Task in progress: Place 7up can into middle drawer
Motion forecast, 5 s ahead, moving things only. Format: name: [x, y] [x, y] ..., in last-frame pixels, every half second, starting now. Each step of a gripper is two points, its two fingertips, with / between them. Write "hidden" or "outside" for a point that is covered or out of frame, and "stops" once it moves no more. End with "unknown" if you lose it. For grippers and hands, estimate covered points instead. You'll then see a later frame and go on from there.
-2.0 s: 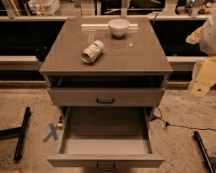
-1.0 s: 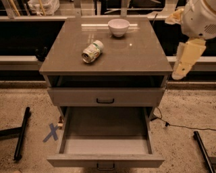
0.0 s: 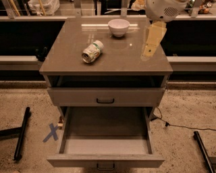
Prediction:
white and green 7up can: [93, 52] [93, 52] [93, 52] [93, 52] [93, 52] [93, 52] [93, 52] [93, 51] [93, 51] [96, 52] [106, 55]
robot gripper with yellow fingers: [144, 60]/[132, 7] [141, 60]/[126, 10] [135, 57]/[115, 14] [125, 55]/[102, 16] [119, 56]/[94, 23] [115, 61]/[89, 30] [111, 65]/[84, 36] [108, 61]/[86, 38] [105, 58]/[89, 40] [106, 58]/[95, 42] [117, 62]/[107, 46]

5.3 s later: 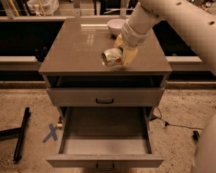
white and green 7up can: [113, 57] [120, 66] [121, 70] [120, 84] [119, 98] [116, 107] [113, 113] [110, 117] stops
robot gripper with yellow fingers: [125, 65]/[115, 48] [131, 75]/[122, 57] [132, 79]/[124, 61] [131, 94]/[123, 76] [130, 108]/[123, 90] [126, 116]/[120, 99] [121, 123]/[117, 106] [118, 127]/[114, 111] [117, 127]/[114, 111] [116, 129]/[114, 113] [115, 128]/[115, 113]

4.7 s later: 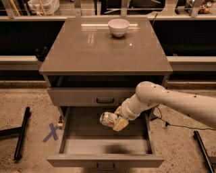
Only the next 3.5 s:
white and green 7up can: [110, 120] [111, 117] [112, 117] [112, 118] [110, 122] [109, 123] [109, 124] [104, 127]
robot gripper with yellow fingers: [116, 130]/[114, 114] [114, 127]/[115, 113] [114, 126]/[116, 113] [114, 127]/[116, 115] [111, 132]/[114, 119] [109, 133]/[114, 120] [109, 134]/[114, 121] [109, 143]/[122, 118]

